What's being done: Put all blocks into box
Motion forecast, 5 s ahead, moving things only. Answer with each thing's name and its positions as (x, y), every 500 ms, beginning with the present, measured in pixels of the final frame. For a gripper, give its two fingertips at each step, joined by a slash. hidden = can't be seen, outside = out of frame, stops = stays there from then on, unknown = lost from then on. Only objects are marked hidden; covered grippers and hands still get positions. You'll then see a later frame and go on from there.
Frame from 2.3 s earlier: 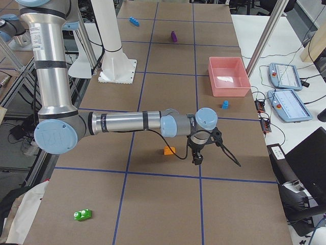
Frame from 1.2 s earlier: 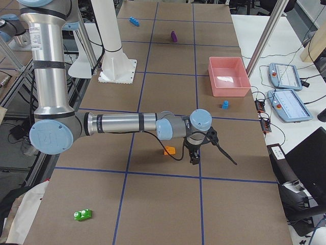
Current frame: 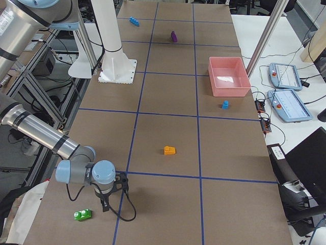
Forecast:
green block: (83, 215) (83, 215) (83, 215) (108, 200) (154, 172) (195, 137) (218, 96) (225, 82) (229, 74) (226, 76) (224, 79)
robot's left gripper: (188, 1)/(186, 5) (188, 1)/(187, 4) (189, 0)/(187, 4) (190, 0)/(188, 4) (188, 5)/(186, 9) (180, 15)/(176, 18) (172, 16)/(167, 19) (163, 16)/(157, 20) (158, 19)/(152, 22) (151, 22)/(144, 25) (142, 23)/(136, 25)
robot's right gripper: (104, 189)/(107, 206) (86, 200)/(88, 218) (83, 206)/(83, 219) (91, 205)/(90, 213) (153, 178)/(153, 185) (201, 130)/(201, 136) (219, 90)/(219, 95) (229, 74)/(229, 78) (229, 72)/(228, 76) (229, 66)/(227, 74) (232, 62)/(230, 71)

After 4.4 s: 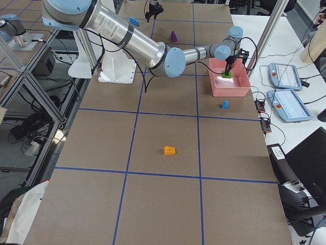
green block: (227, 75) (225, 78) (223, 81) (221, 83) stops
orange block: (170, 151) (170, 151) (170, 151) (170, 151) (170, 151) (170, 151) (170, 151) (170, 151) (170, 151) (183, 132) (201, 109)
long blue block: (134, 21) (134, 21) (134, 21) (134, 21) (136, 22) (138, 22) (157, 26) (180, 31) (203, 36) (213, 47) (219, 59)
robot's left gripper: (153, 22)/(146, 25) (144, 23)/(137, 26) (140, 23)/(133, 25) (139, 23)/(133, 25) (136, 23)/(134, 24) (140, 24)/(138, 25) (161, 30)/(159, 31) (185, 30)/(184, 32) (205, 35)/(205, 37) (222, 46)/(223, 48) (225, 55)/(226, 57)
robot's right gripper: (229, 69)/(227, 75) (231, 63)/(229, 72) (234, 67)/(231, 77) (232, 89)/(230, 101) (228, 109)/(226, 123) (212, 126)/(211, 140) (187, 138)/(187, 152) (174, 142)/(175, 156) (166, 145)/(168, 158) (169, 145)/(169, 150) (193, 119)/(194, 124)

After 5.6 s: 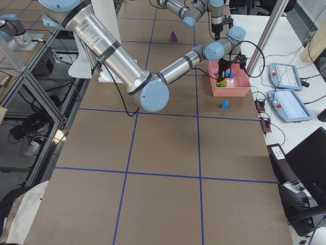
purple block: (174, 36) (174, 36) (174, 36) (174, 36) (174, 36) (174, 36) (174, 36) (177, 34) (183, 30) (190, 26) (196, 25)
robot's left gripper: (217, 43)/(217, 50) (199, 32)/(194, 38) (185, 29)/(178, 34) (177, 36)/(170, 39) (176, 38)/(168, 40) (178, 36)/(171, 38) (180, 34)/(172, 37) (179, 36)/(172, 38) (179, 34)/(176, 35) (191, 26)/(188, 28) (202, 26)/(199, 28)
robot's right gripper: (219, 78)/(219, 82) (225, 71)/(224, 75) (225, 68)/(223, 77) (229, 67)/(228, 77) (231, 70)/(230, 80) (231, 73)/(230, 83) (231, 74)/(229, 84) (233, 76)/(232, 86) (234, 80)/(234, 90) (229, 92)/(228, 102) (226, 99)/(226, 109)

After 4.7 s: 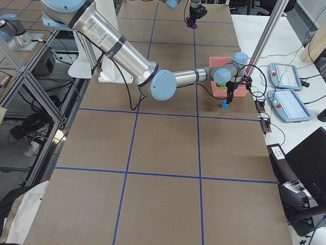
purple block: (192, 24) (197, 25) (202, 26) (210, 32) (222, 49) (221, 57) (220, 64) (218, 70) stops
small blue block: (225, 105) (225, 105) (225, 105) (228, 102) (237, 94) (236, 87) (234, 81) (232, 76) hidden (232, 76) (232, 76)
robot's left gripper: (196, 26)/(193, 28) (202, 26)/(200, 28) (203, 26)/(201, 28) (212, 30)/(210, 33) (224, 47)/(223, 50) (224, 55)/(223, 58) (225, 46)/(224, 51) (221, 26)/(220, 31) (207, 14)/(204, 19) (196, 0)/(194, 5) outside
robot's right gripper: (227, 95)/(227, 105) (226, 100)/(226, 110) (225, 100)/(225, 109) (224, 103)/(224, 108) (235, 94)/(235, 98) (236, 77)/(236, 81) (231, 71)/(230, 78) (230, 66)/(228, 77) (226, 94)/(224, 108) (207, 135)/(207, 152) (192, 151)/(194, 168)

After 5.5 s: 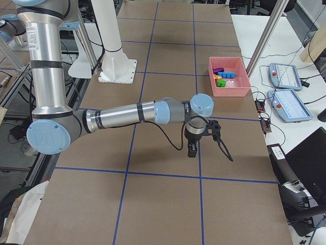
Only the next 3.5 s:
robot's left gripper: outside outside/(186, 2) outside/(185, 1) stops
robot's right gripper: (189, 139)/(190, 156) (186, 140)/(187, 157) (184, 142)/(185, 159) (184, 142)/(185, 158) (184, 141)/(185, 158) (183, 142)/(183, 158) stops

